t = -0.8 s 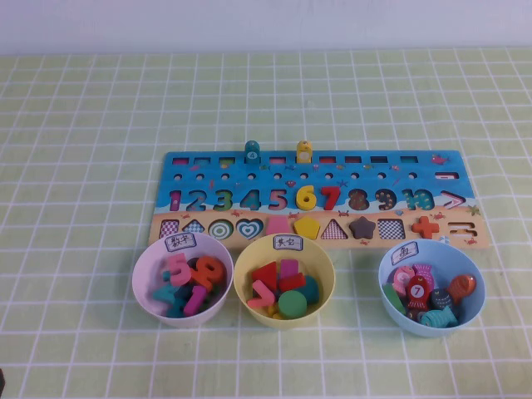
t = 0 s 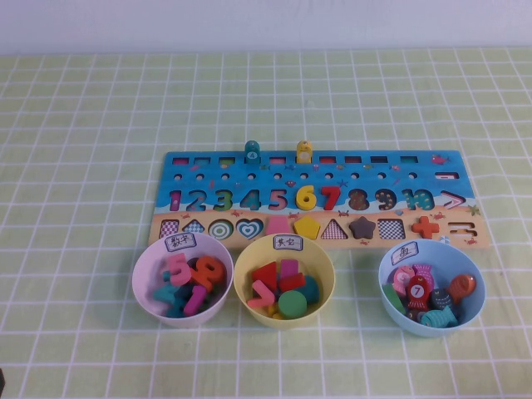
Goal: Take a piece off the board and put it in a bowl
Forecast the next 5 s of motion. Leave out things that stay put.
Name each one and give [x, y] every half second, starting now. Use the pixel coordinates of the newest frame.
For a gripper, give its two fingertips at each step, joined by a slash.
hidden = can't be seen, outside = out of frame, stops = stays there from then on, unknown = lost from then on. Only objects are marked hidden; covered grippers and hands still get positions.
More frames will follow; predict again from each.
black robot gripper: outside outside outside outside [47, 212]/[42, 231] [145, 162]/[134, 176] [217, 153]/[208, 164] [262, 128]/[252, 141] [274, 132]/[253, 149] [279, 145]/[252, 159] [276, 151]/[254, 161]

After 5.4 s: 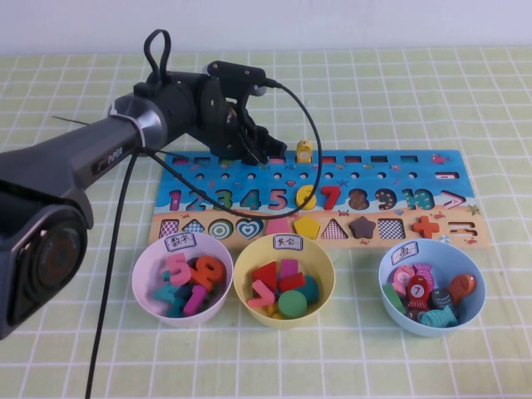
black robot gripper: [271, 152]/[256, 160] [270, 135]/[255, 146] [313, 179]/[300, 191] [369, 238]/[357, 252] [424, 298]/[414, 313] [430, 216]/[429, 229] [406, 160]/[412, 171] [279, 198]/[287, 208] [238, 214]/[247, 224] [182, 231]/[192, 240] [50, 280]/[64, 288]

